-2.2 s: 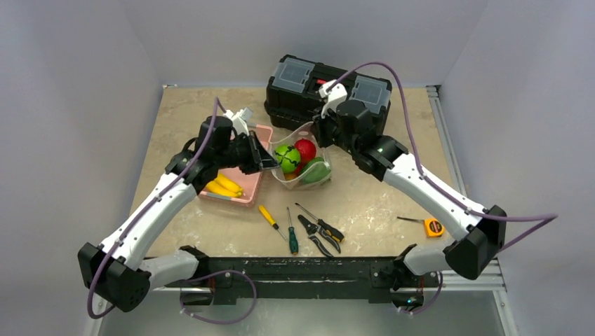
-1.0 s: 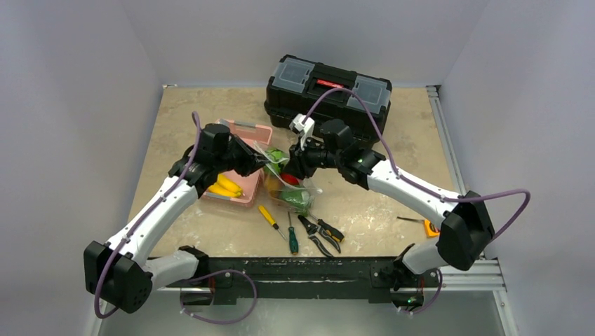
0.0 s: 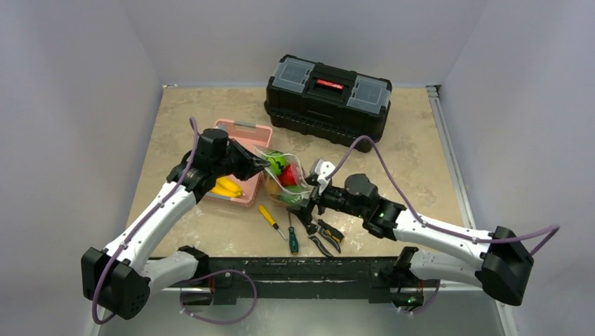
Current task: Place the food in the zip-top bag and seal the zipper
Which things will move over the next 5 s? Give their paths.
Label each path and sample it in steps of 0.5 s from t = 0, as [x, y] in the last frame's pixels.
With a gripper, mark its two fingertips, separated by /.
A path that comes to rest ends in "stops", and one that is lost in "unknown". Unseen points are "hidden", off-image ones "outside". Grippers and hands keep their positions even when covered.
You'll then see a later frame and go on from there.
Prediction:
clear zip-top bag of toy food: [285, 179] [286, 179] [288, 182] [292, 180] [292, 181] [293, 182] [298, 181] [302, 181] [302, 183] [297, 185] [299, 187]
robot's left gripper: [269, 164]/[269, 163] [267, 164]/[267, 164] [251, 154]/[268, 154] [272, 139]/[281, 164] [291, 162]/[292, 181] [287, 166]/[287, 167] [289, 159]/[289, 160] [295, 163]/[296, 163] [296, 162]/[296, 163] [296, 162]/[300, 171] [297, 163]/[302, 180]
robot's right gripper: [287, 206]/[301, 180] [291, 175]/[299, 165] [291, 175]/[292, 174] [294, 173]/[295, 172] [293, 176]/[294, 175] [297, 173]/[308, 158] [328, 172]/[345, 157] [322, 180]/[332, 162] [320, 167]/[324, 158] [314, 169]/[314, 168] [314, 171]/[314, 170]

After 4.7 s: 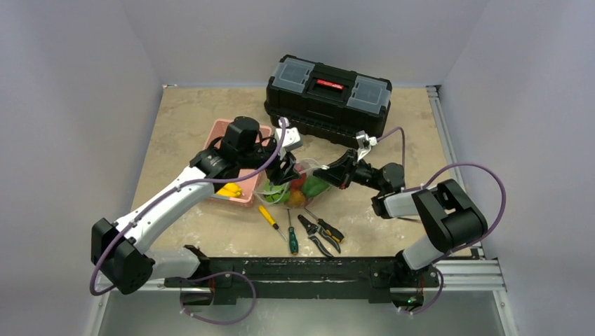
clear zip-top bag of toy food: [296, 186] [301, 187] [301, 188] [299, 189] [299, 189] [301, 190] stops
robot's left gripper: [296, 160]/[302, 175] [303, 156]/[307, 174] [322, 158]/[323, 176] [325, 163]/[325, 174] [325, 167]/[325, 172] [325, 168]/[325, 170] [325, 165]/[325, 167] [324, 167]/[324, 169] [320, 164]/[320, 167] stops
robot's right gripper: [313, 172]/[313, 171] [315, 170]/[315, 169] [317, 171]/[317, 170] [314, 174]/[314, 173] [313, 175]/[313, 174] [313, 174]/[313, 173] [321, 171]/[321, 170] [327, 167]/[327, 166] [327, 170]/[327, 170] [314, 177]/[317, 166] [311, 172]/[312, 169]

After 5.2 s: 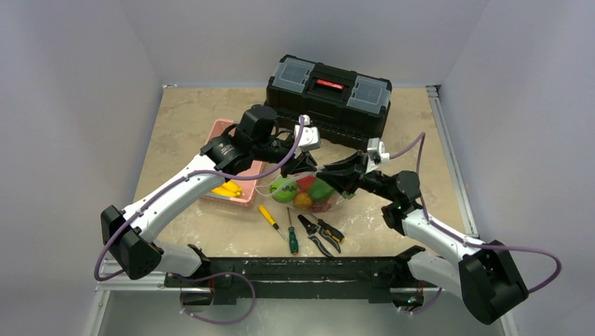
robot's right gripper: [317, 173]/[318, 167] [316, 171]/[317, 167] [320, 170]/[320, 166] [318, 169]/[318, 168] [323, 165]/[324, 164] [330, 161]/[331, 159] [321, 170]/[325, 158] [316, 167]/[317, 164] [321, 159]/[322, 158] [338, 152]/[339, 152] [351, 149]/[352, 149]

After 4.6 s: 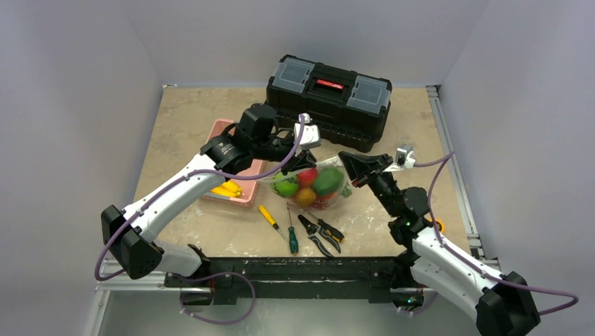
clear zip-top bag of toy food: [311, 185] [312, 185] [307, 188] [306, 190] [306, 190] [306, 191] [307, 191] [312, 187] [317, 184] [321, 183] [326, 183]
robot's left gripper: [316, 162]/[316, 164] [313, 165]/[313, 167] [312, 167]/[312, 169] [312, 167]/[312, 169] [311, 167]/[312, 169] [311, 167]/[312, 169] [311, 167]/[312, 169] [311, 167]/[312, 169] [314, 161]/[314, 163] [305, 165]/[306, 167] [289, 173]/[289, 175]
robot's right gripper: [341, 151]/[342, 151] [358, 146]/[359, 146] [338, 151]/[349, 143] [311, 156]/[322, 138] [320, 171]/[323, 156] [322, 168]/[321, 162] [321, 168]/[320, 164] [320, 168]/[320, 165] [332, 154]/[333, 154] [342, 153]/[343, 153] [348, 154]/[349, 154]

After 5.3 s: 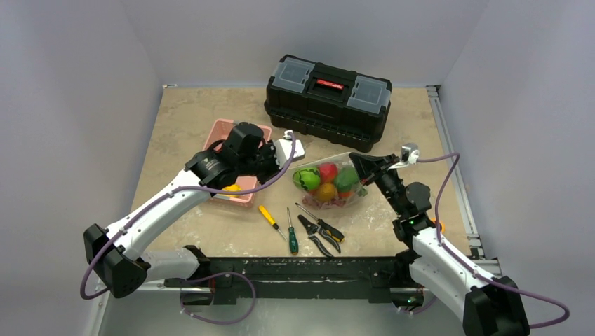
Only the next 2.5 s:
clear zip-top bag of toy food: [328, 181] [332, 178] [342, 169] [348, 169] stops
robot's left gripper: [283, 169]/[284, 171] [273, 159]/[278, 170] [256, 143]/[265, 154] [233, 134]/[249, 146] [203, 128]/[239, 144] [163, 137]/[204, 146]
robot's right gripper: [351, 152]/[352, 152] [355, 151]/[355, 151] [373, 151]/[374, 152] [385, 168]/[387, 170] [380, 154]/[401, 166] [396, 128]/[427, 134]

